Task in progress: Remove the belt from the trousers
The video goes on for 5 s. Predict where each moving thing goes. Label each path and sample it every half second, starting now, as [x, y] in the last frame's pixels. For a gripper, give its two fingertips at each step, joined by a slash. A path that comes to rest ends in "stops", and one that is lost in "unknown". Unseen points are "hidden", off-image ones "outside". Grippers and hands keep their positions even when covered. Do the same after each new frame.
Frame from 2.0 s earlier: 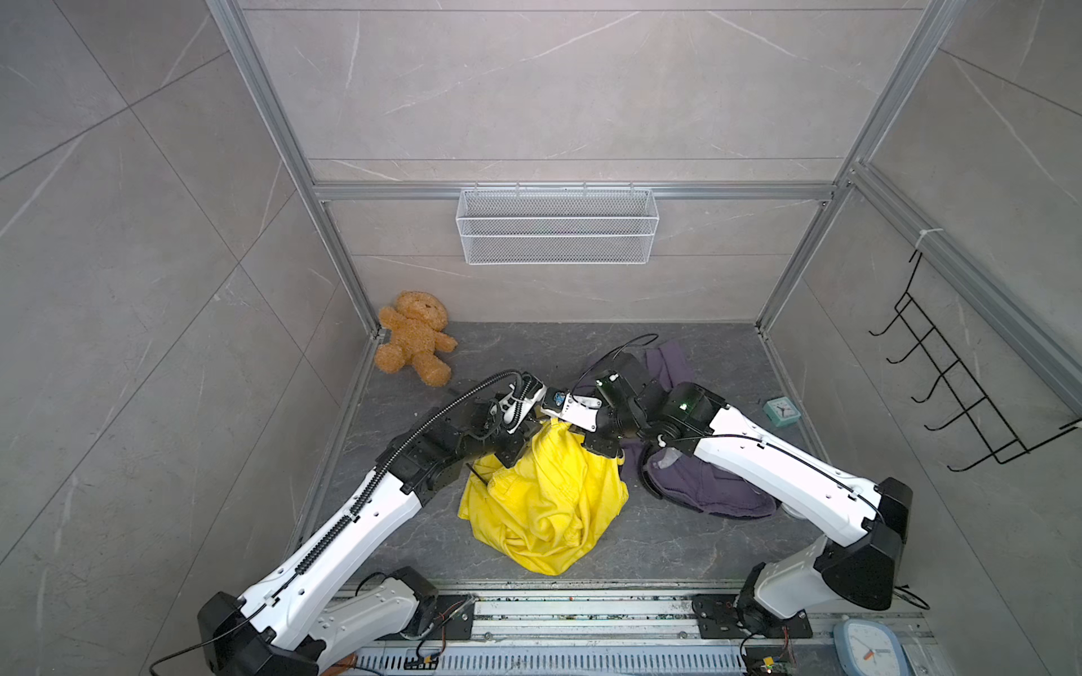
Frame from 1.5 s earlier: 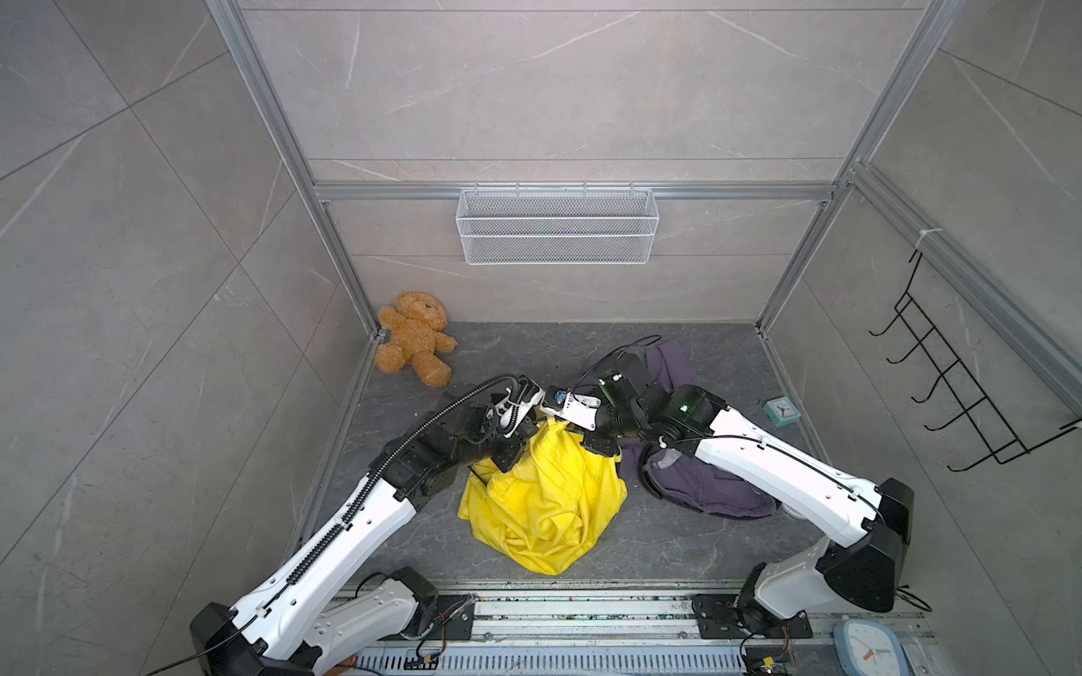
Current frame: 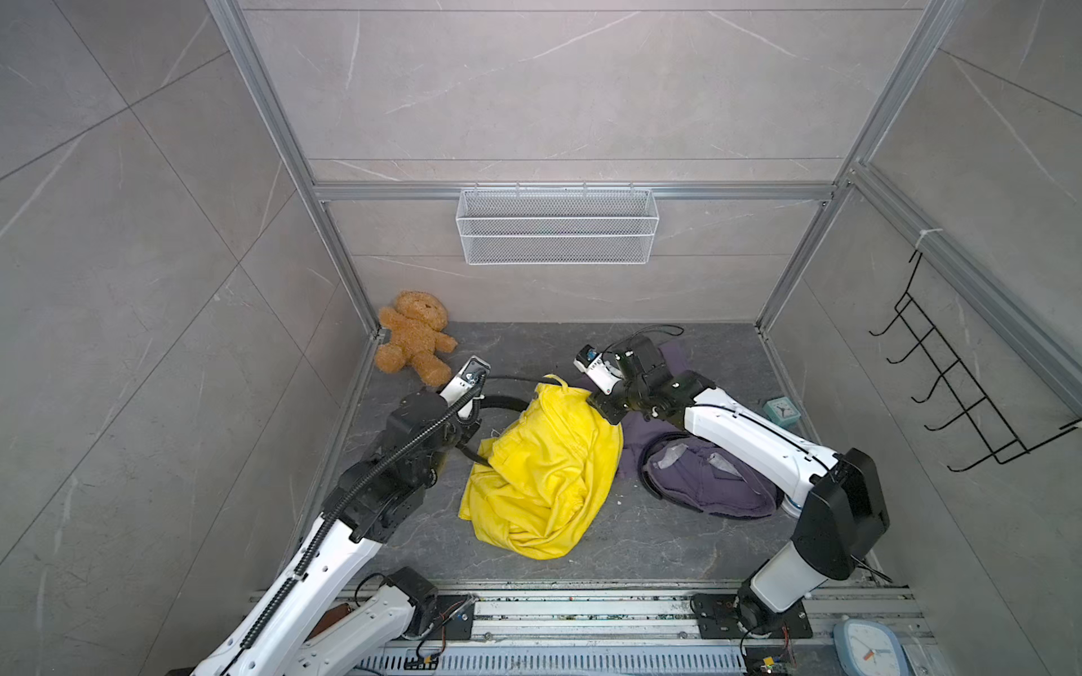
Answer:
yellow trousers: [544, 472] [563, 459] [572, 452] [564, 455] [562, 456] [563, 455] [570, 450] [579, 445] [584, 443] [563, 443] [525, 444]
black belt: [497, 411] [484, 387] [479, 388] [479, 429] [490, 453] [495, 452] [471, 410] [437, 371] [365, 362] [349, 371] [390, 387]
robot's left gripper: [459, 382]/[465, 386] [404, 366]/[411, 369] [392, 406]/[399, 406] [414, 429]/[463, 428] [488, 388]/[528, 405] [521, 375]/[525, 377] [433, 355]/[434, 355] [325, 357]/[326, 357] [253, 340]/[253, 340] [360, 359]/[361, 358] [392, 364]/[392, 364]
robot's right gripper: [587, 402]/[598, 390] [631, 392]/[633, 391] [626, 366]/[627, 365] [586, 372]/[587, 370] [575, 379]/[576, 377] [576, 379]/[577, 377] [620, 357]/[621, 356] [656, 356]/[658, 355] [672, 364]/[674, 363] [529, 359]/[530, 358] [461, 357]/[472, 351]

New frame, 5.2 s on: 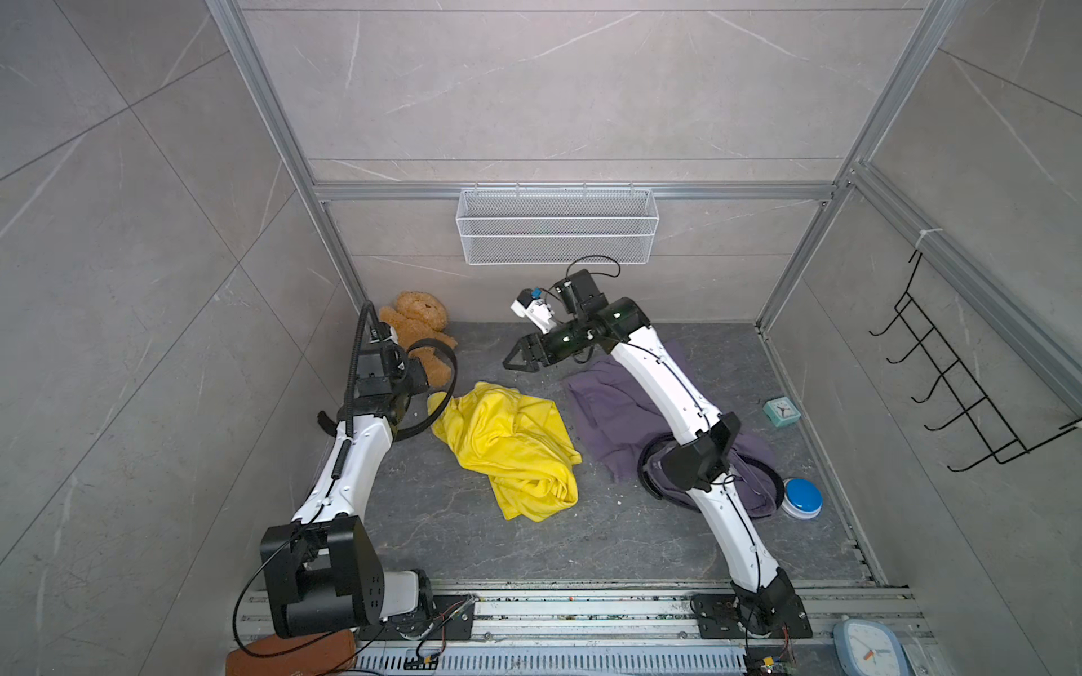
yellow trousers: [511, 444] [511, 444] [511, 444] [505, 444] [469, 450] [457, 450] stops
purple trousers: [671, 436] [671, 436] [671, 436] [667, 435] [636, 442] [619, 444] [616, 444] [611, 436] stops
black belt: [406, 394] [409, 396] [369, 409] [373, 409] [363, 417] stops
black belt: [708, 475] [708, 475] [708, 475] [704, 476] [644, 489] [617, 486] [612, 486] [601, 473] [598, 478] [598, 489] [596, 493]
robot's left gripper: [411, 369]/[411, 369] [443, 363]/[475, 361] [494, 394]/[530, 397] [513, 450]/[546, 454] [455, 452]/[487, 446] [484, 428]/[516, 427] [545, 411]/[575, 418] [540, 410]/[572, 423] [550, 418]/[579, 446] [559, 427]/[590, 453] [570, 441]/[573, 444]
robot's right gripper: [504, 366]/[522, 358] [634, 388]/[664, 382] [667, 433]/[701, 436] [645, 475]/[677, 479] [563, 464]/[586, 463] [613, 453]/[644, 446] [638, 493]/[662, 490] [631, 472]/[634, 471] [631, 432]/[634, 430] [626, 442]/[629, 440] [612, 477]/[638, 438]

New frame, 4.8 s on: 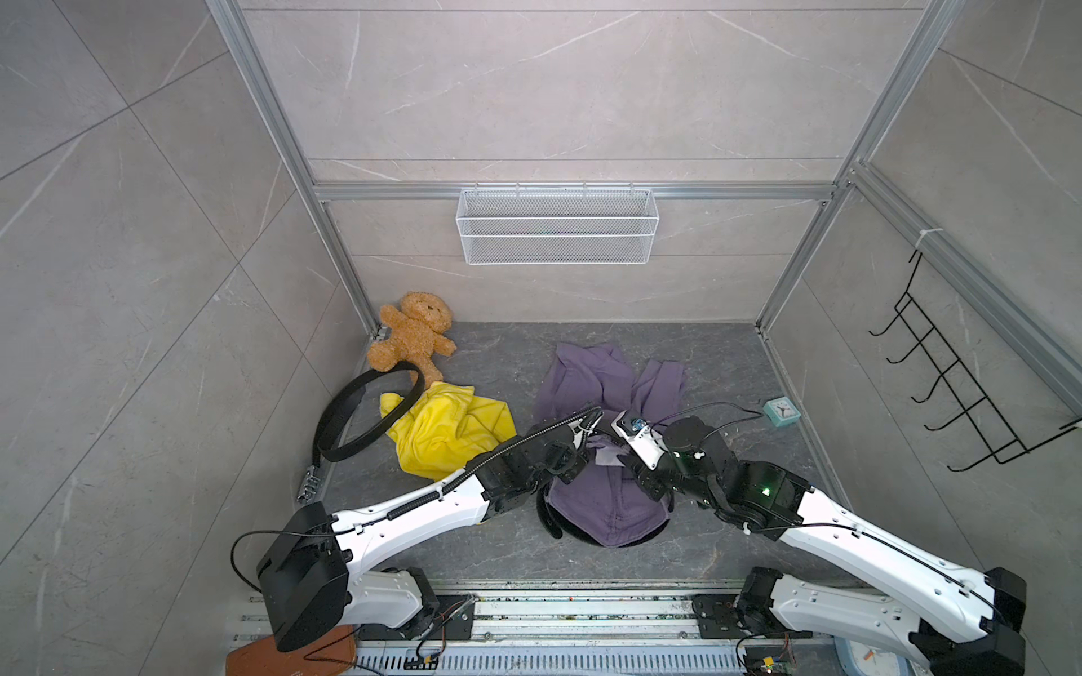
purple trousers: [609, 438] [606, 441] [603, 442] [605, 439] [608, 439] [612, 440] [615, 441] [608, 428] [585, 418] [592, 421] [584, 412]
black belt: [598, 495] [593, 491] [589, 489] [605, 494] [610, 507] [612, 521] [614, 536] [618, 505] [618, 483] [618, 479] [606, 424]
robot's left gripper: [579, 434]/[582, 437] [572, 434]/[575, 437] [568, 433]/[571, 436] [572, 428]/[575, 431] [503, 424]/[536, 442] [482, 432]/[518, 446] [536, 452]/[564, 473] [567, 464]/[583, 477] [592, 494]/[610, 503] [582, 458]/[602, 465] [547, 447]/[569, 452]
robot's right gripper: [618, 457]/[631, 442] [597, 476]/[616, 436] [596, 468]/[596, 442] [588, 471]/[587, 466] [588, 486]/[591, 480] [579, 535]/[594, 490] [626, 515]/[663, 512] [634, 475]/[664, 477] [622, 406]/[654, 408] [648, 483]/[678, 494] [653, 430]/[656, 430]

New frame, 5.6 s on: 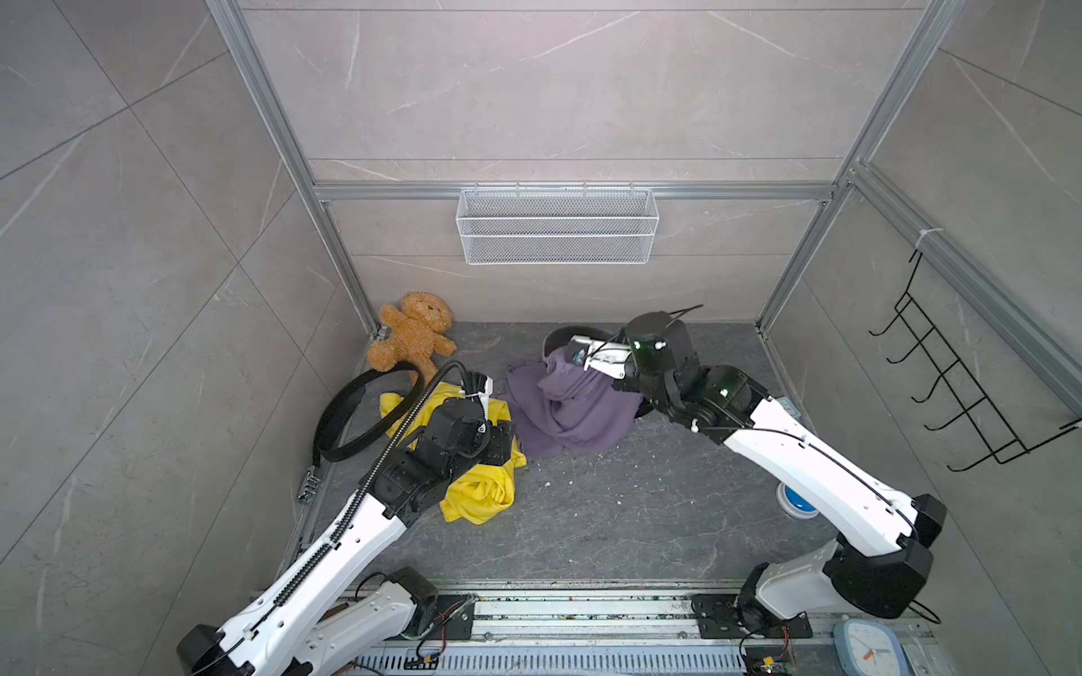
purple trousers: [575, 402] [566, 426] [568, 458] [565, 452] [567, 440] [570, 413] [571, 425] [576, 442] [583, 456] [583, 462] [583, 468]
black belt: [592, 358] [592, 482] [585, 532] [573, 527] [577, 511] [597, 484] [612, 492] [617, 497] [613, 501] [616, 499] [620, 497]
robot's left gripper: [489, 426]/[514, 428] [451, 439]/[476, 439] [494, 455]/[518, 462] [507, 480]/[530, 490] [489, 484]/[513, 493] [503, 443]/[535, 474] [542, 436]/[556, 477] [564, 462]/[564, 463] [551, 475]/[553, 476] [546, 493]/[547, 495] [544, 503]/[545, 504]
robot's right gripper: [615, 341]/[617, 337] [572, 517]/[573, 467] [582, 532]/[590, 482] [594, 586]/[596, 537] [593, 573]/[593, 565] [591, 505]/[590, 497] [598, 512]/[597, 505] [607, 490]/[610, 471] [607, 530]/[619, 487] [582, 484]/[595, 459] [576, 482]/[579, 469]

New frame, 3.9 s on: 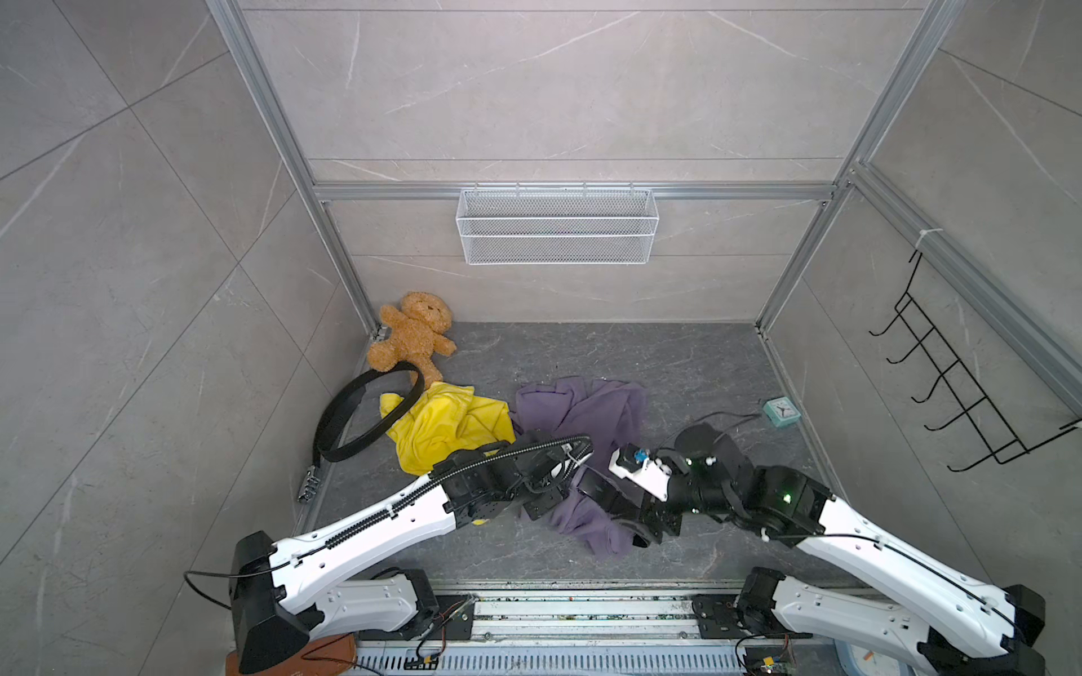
purple trousers: [583, 455] [583, 461] [583, 467] [583, 472] [583, 476] [583, 480] stops
robot's left gripper: [555, 478]/[556, 480] [547, 487]/[549, 488] [546, 507]/[547, 508] [526, 480]/[542, 495] [533, 469]/[548, 486] [545, 470]/[545, 471] stops
robot's right gripper: [613, 518]/[624, 477] [580, 492]/[594, 463] [574, 484]/[580, 463] [583, 487]/[585, 476] [584, 489]/[585, 479] [585, 490]/[588, 478] [581, 502]/[587, 470] [569, 487]/[576, 462] [566, 483]/[570, 456] [563, 492]/[564, 471] [566, 487]/[565, 470]

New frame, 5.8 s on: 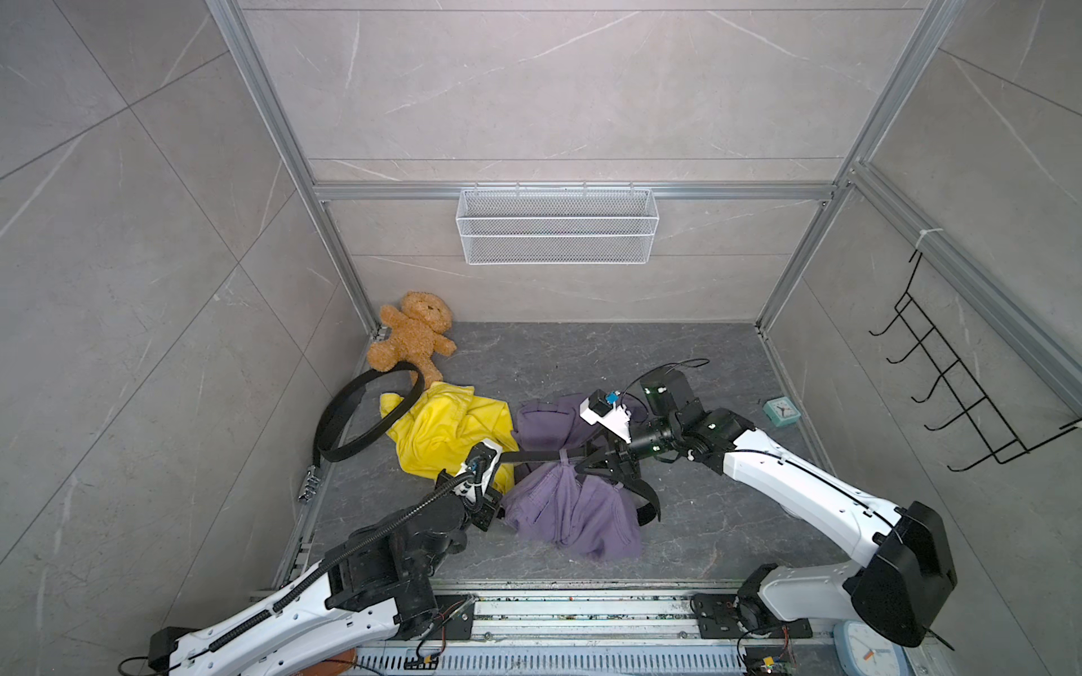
black belt: [587, 475] [502, 468] [442, 467] [457, 454] [533, 416] [546, 414] [548, 412] [548, 416] [544, 421] stops
robot's left gripper: [495, 459]/[495, 459] [417, 453]/[418, 453] [320, 458]/[321, 458] [400, 430]/[410, 430] [458, 420]/[498, 425] [482, 420]/[521, 425] [529, 421]/[564, 428] [532, 409]/[566, 419] [526, 392]/[559, 416] [546, 416]/[570, 448] [546, 416]/[562, 437]
robot's right gripper: [578, 469]/[579, 452] [595, 453]/[598, 438] [619, 436]/[626, 427] [624, 433]/[633, 425] [580, 416]/[590, 406] [548, 402]/[566, 389] [607, 450]/[636, 438] [599, 462]/[604, 460] [602, 443]/[606, 439] stops

